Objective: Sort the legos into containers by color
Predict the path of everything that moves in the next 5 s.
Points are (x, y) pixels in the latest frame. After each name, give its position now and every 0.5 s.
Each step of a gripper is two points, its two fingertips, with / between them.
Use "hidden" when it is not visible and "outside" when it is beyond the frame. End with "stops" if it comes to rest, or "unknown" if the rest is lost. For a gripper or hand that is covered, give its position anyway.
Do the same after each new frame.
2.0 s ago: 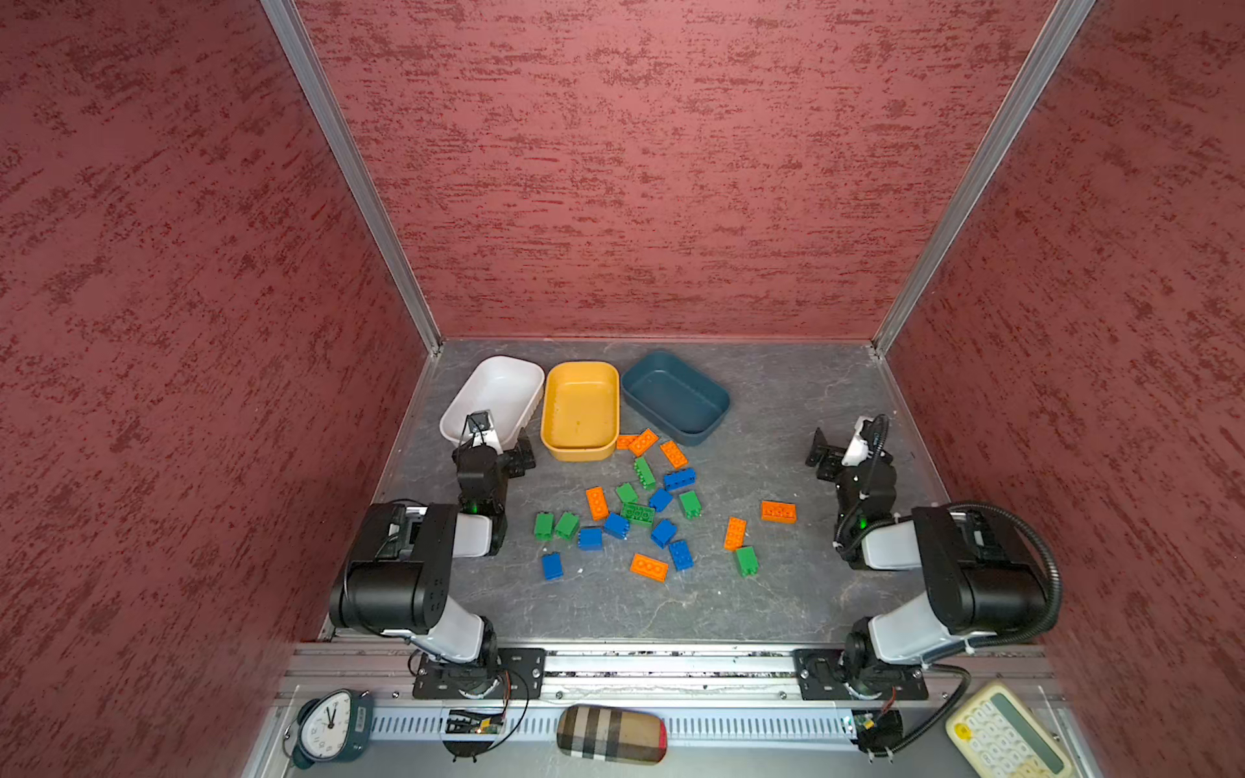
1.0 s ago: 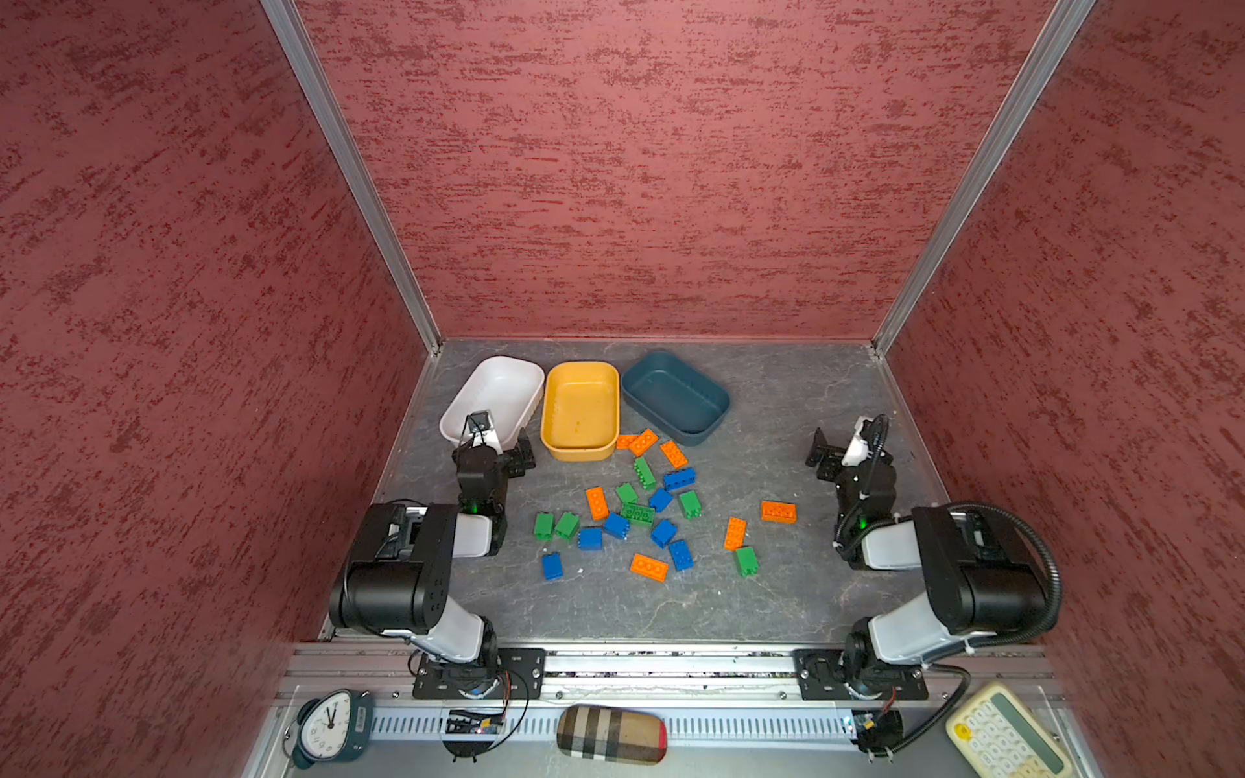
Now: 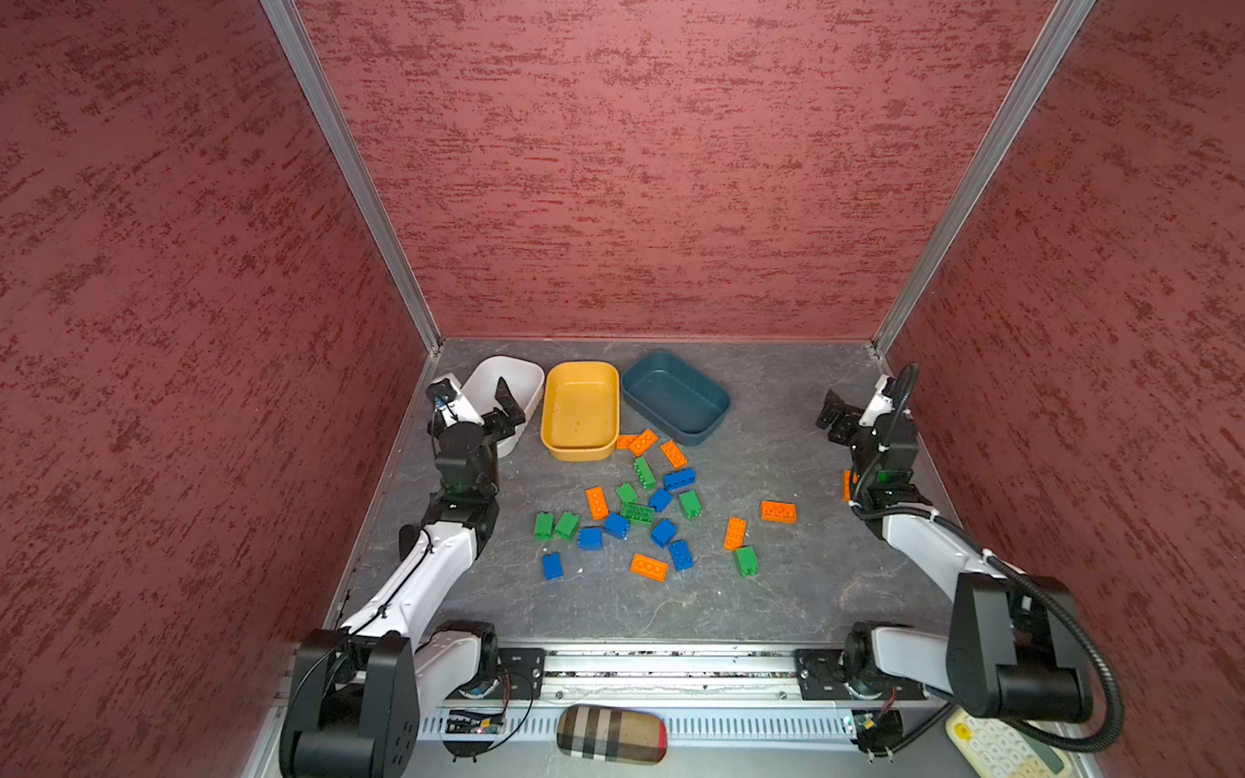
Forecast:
orange lego brick: (852, 488) (852, 488) (852, 488) (837, 469) (759, 386) (685, 367) (673, 397) stops
robot's left gripper: (454, 400)/(503, 381) (485, 408)/(531, 388) (474, 415)/(517, 388) (492, 415)/(536, 392) (550, 420)/(595, 408) (561, 428)/(608, 418) (568, 436)/(614, 429) (582, 439)/(627, 432) (625, 447)/(668, 456) (629, 454)/(673, 462) (631, 462)/(675, 468)
robot's right gripper: (828, 393)/(874, 407) (823, 457)/(868, 478) (834, 483)/(862, 493) (833, 470)/(848, 475) (746, 388)/(759, 389) (683, 373)/(695, 371) (668, 383)/(691, 377) (710, 414)/(755, 412) (767, 492)/(815, 500) (754, 513)/(796, 518) (761, 508)/(792, 511)

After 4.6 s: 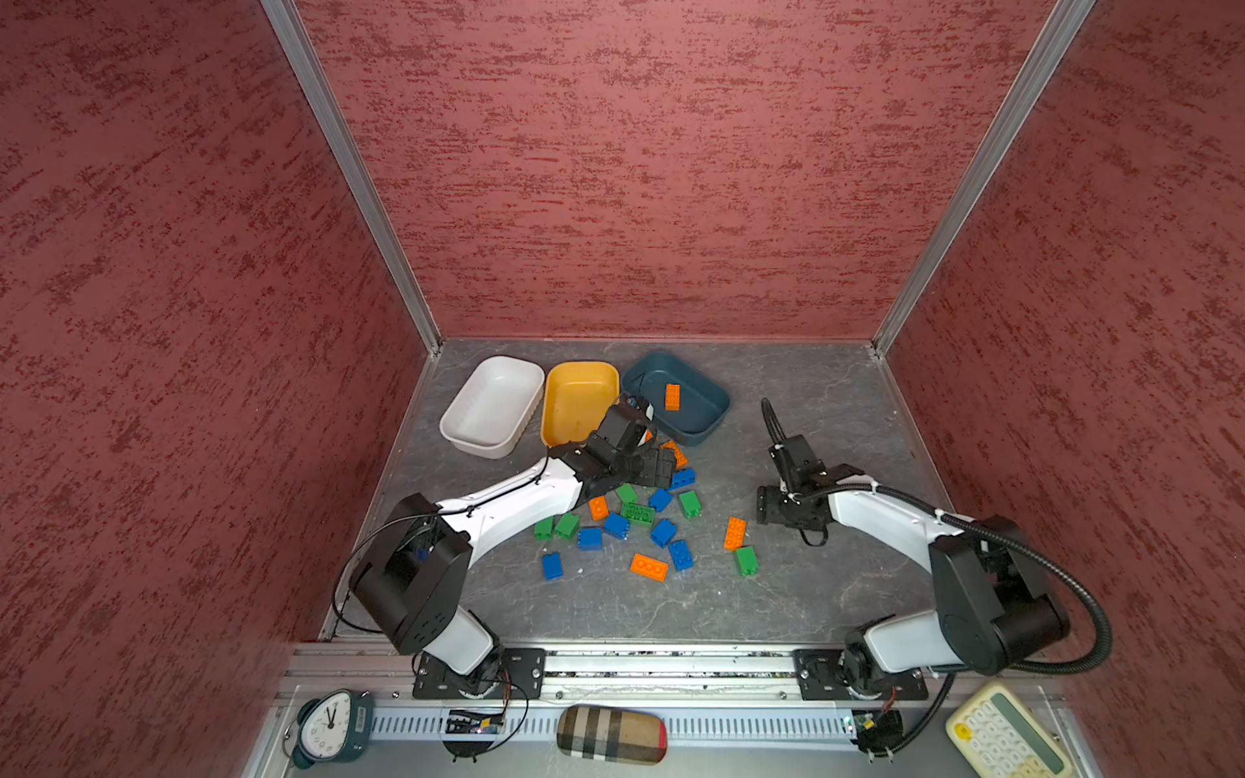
robot's left gripper: (631, 456)/(675, 464) (629, 461)/(674, 467) (619, 468)/(665, 467) (619, 467)/(665, 464) (618, 467)/(659, 466) (629, 468)/(652, 470) (635, 473)/(645, 474) (630, 425)/(641, 425) (578, 392)/(587, 391) (577, 392)/(596, 389) (578, 395)/(617, 392)
robot's right gripper: (759, 513)/(796, 517) (760, 504)/(791, 507) (713, 414)/(739, 416) (678, 382)/(701, 383) (676, 382)/(707, 383) (718, 386)/(757, 396) (723, 408)/(764, 416) (712, 406)/(752, 411) (680, 405)/(720, 403) (676, 409)/(717, 405) (681, 422)/(722, 421)

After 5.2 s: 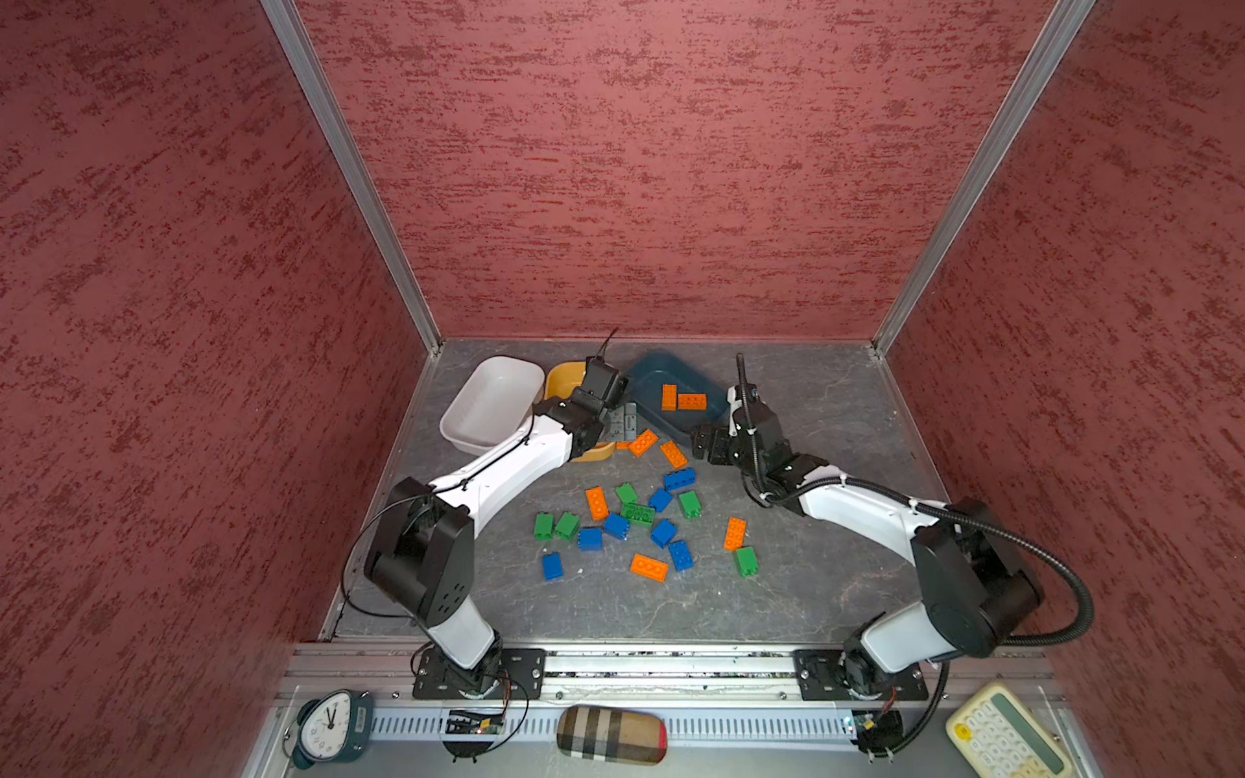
green lego brick: (543, 525) (543, 525) (543, 526) (544, 530) hidden hidden (578, 424) hidden (578, 420) stops
robot's left gripper: (578, 419)/(625, 419) (558, 518)/(608, 510) (531, 521)/(570, 505) (531, 533)/(557, 524) (547, 518)/(562, 514) (567, 410)/(581, 406) (566, 414)/(593, 409) (563, 416)/(609, 410) (564, 494)/(613, 489) (578, 548)/(613, 545) (583, 544)/(616, 543)
robot's right gripper: (690, 430)/(732, 433) (665, 470)/(699, 455) (651, 470)/(682, 447) (651, 472)/(683, 450) (647, 470)/(679, 447) (648, 468)/(680, 447) (653, 467)/(687, 447) (647, 474)/(680, 450) (650, 473)/(685, 450) (656, 470)/(693, 449) (658, 469)/(696, 448)

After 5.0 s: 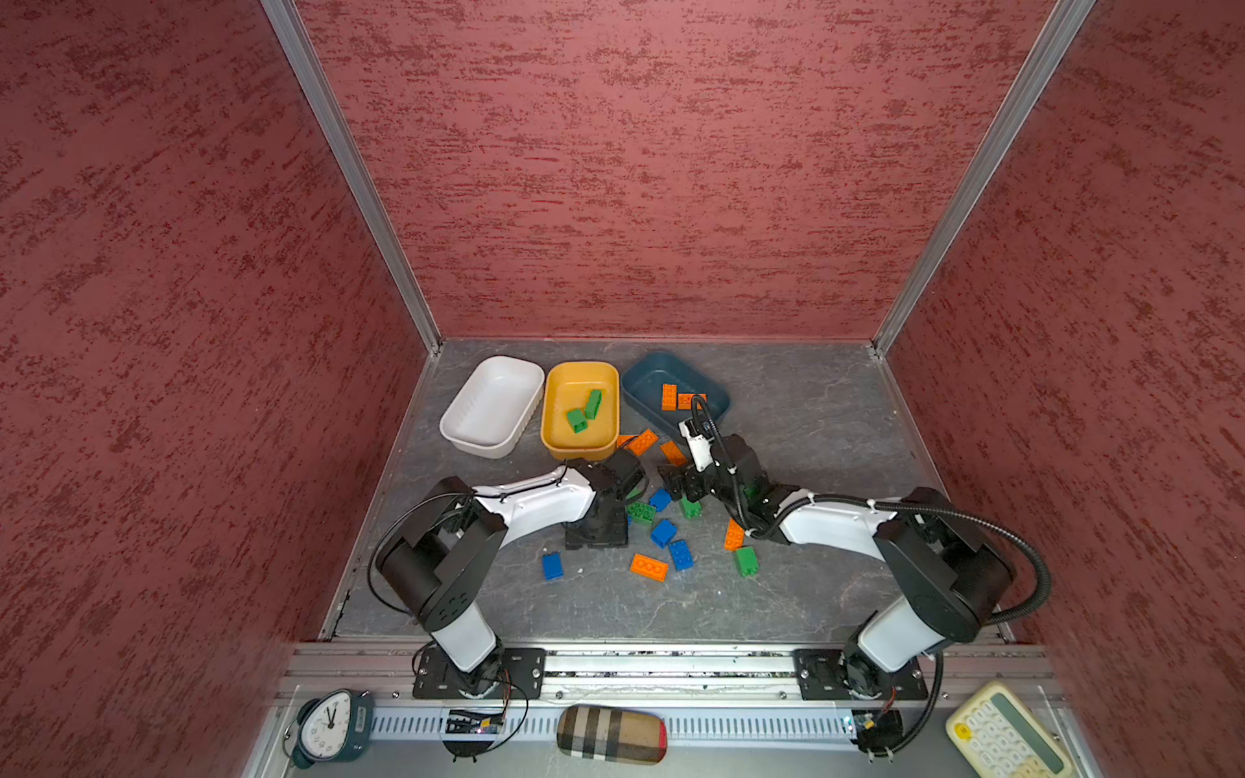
robot's left gripper: (583, 544)/(616, 543) (590, 535)/(617, 536) (585, 544)/(603, 543) (589, 493)/(605, 492) (520, 421)/(535, 416) (495, 410)/(508, 404) (487, 410)/(513, 397) (508, 429)/(556, 413) (530, 558)/(577, 545) (539, 583)/(570, 574) (548, 570)/(564, 566)
robot's right gripper: (658, 469)/(696, 448) (660, 471)/(697, 450) (659, 470)/(696, 450) (643, 487)/(674, 459) (612, 478)/(640, 446) (606, 464)/(635, 437) (609, 460)/(640, 435) (616, 477)/(646, 445) (632, 480)/(665, 449) (634, 470)/(670, 443) (634, 469)/(670, 443)

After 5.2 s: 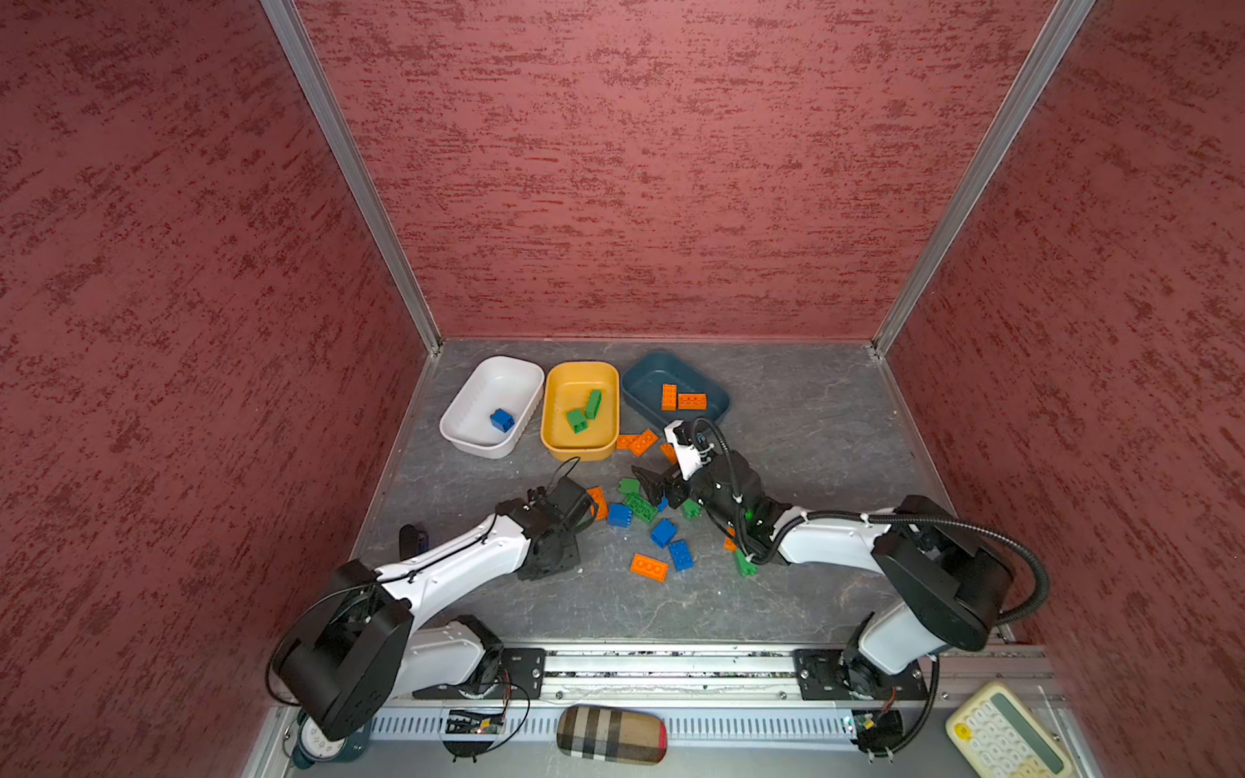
orange lego brick: (735, 533) (735, 533) (735, 533) (735, 533) (735, 533) (735, 533) (735, 533) (731, 505) (727, 476) (702, 408) (662, 386)
robot's left gripper: (546, 565)/(562, 560) (510, 457)/(525, 449) (489, 408)/(502, 400) (484, 389)/(516, 372) (495, 391)/(536, 370) (495, 408)/(536, 384) (489, 418)/(530, 393) (490, 417)/(534, 393) (503, 416)/(548, 395) (527, 412)/(573, 399) (554, 441)/(600, 436)
robot's right gripper: (633, 467)/(669, 441) (632, 463)/(668, 437) (636, 451)/(675, 426) (659, 455)/(701, 442) (699, 471)/(739, 471) (719, 529)/(756, 533) (719, 534)/(739, 534) (719, 530)/(734, 529) (724, 501)/(738, 501) (696, 399)/(708, 401) (657, 370)/(669, 370)

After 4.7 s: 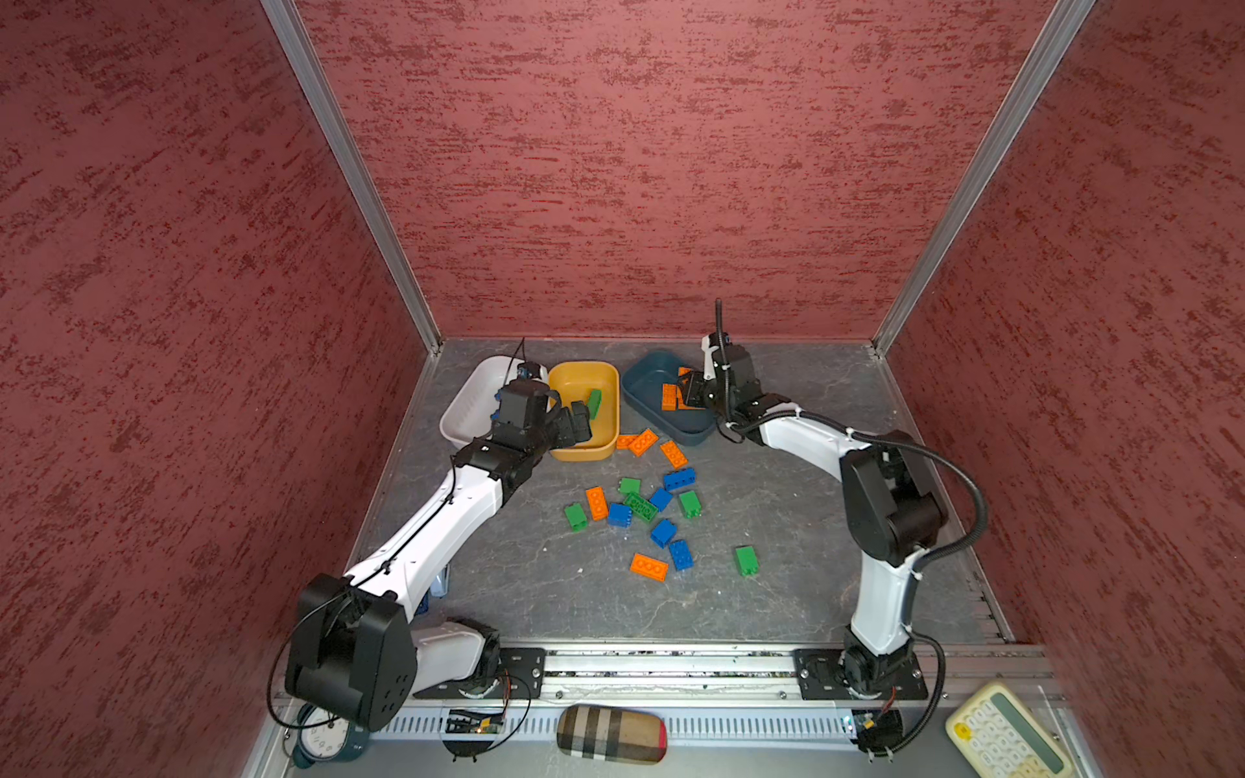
orange lego brick: (685, 379) (643, 392) stops
orange lego brick: (597, 502) (597, 502) (597, 502) (597, 502) (599, 503) (602, 501) hidden (652, 385) (662, 389) stops
robot's left gripper: (542, 420)/(587, 412) (559, 461)/(605, 454) (573, 485)/(611, 479) (581, 495)/(608, 492) (588, 502)/(607, 501) (596, 498)/(610, 497) (640, 394)/(654, 392) (646, 364)/(658, 362) (642, 366)/(684, 365) (614, 422)/(660, 425) (555, 506)/(595, 499)
robot's right gripper: (680, 379)/(692, 380) (647, 362)/(666, 363) (667, 380)/(702, 385) (684, 387)/(721, 393) (686, 385)/(723, 392) (721, 397)/(761, 410) (735, 404)/(776, 419) (730, 421)/(771, 434) (714, 446)/(755, 453) (695, 467)/(735, 467) (687, 467)/(727, 466)

